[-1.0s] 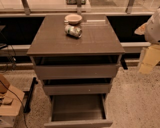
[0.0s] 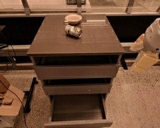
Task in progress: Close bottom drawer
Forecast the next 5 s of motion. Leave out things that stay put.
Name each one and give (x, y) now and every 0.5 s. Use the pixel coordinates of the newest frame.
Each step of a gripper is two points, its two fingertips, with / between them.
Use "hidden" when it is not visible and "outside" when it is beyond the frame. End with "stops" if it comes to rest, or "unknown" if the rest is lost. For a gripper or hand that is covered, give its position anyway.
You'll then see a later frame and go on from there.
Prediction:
robot gripper with yellow fingers: (130, 48)/(133, 71) (125, 64)/(126, 73) (124, 72)/(124, 76) (120, 75)/(121, 78) (107, 85)/(108, 88) (95, 95)/(96, 98) (89, 103)/(90, 106) (88, 105)/(89, 108) (86, 110)/(86, 112) (86, 114)/(87, 116) (87, 116)/(88, 118)

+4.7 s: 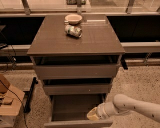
gray drawer: (78, 111) (78, 111) (78, 111) (78, 111) (78, 111) (78, 111) (78, 111) (78, 110) (78, 110) (78, 109) (78, 106)
robot gripper with yellow fingers: (87, 115)/(88, 117) (87, 117)/(88, 119) (87, 118)/(88, 120) (89, 120)/(89, 122) (92, 121)/(92, 124) (93, 122)/(93, 125) (92, 123)/(93, 126) (93, 124)/(94, 126) (91, 124)/(92, 126) (88, 122)/(88, 125) (86, 118)/(84, 123)

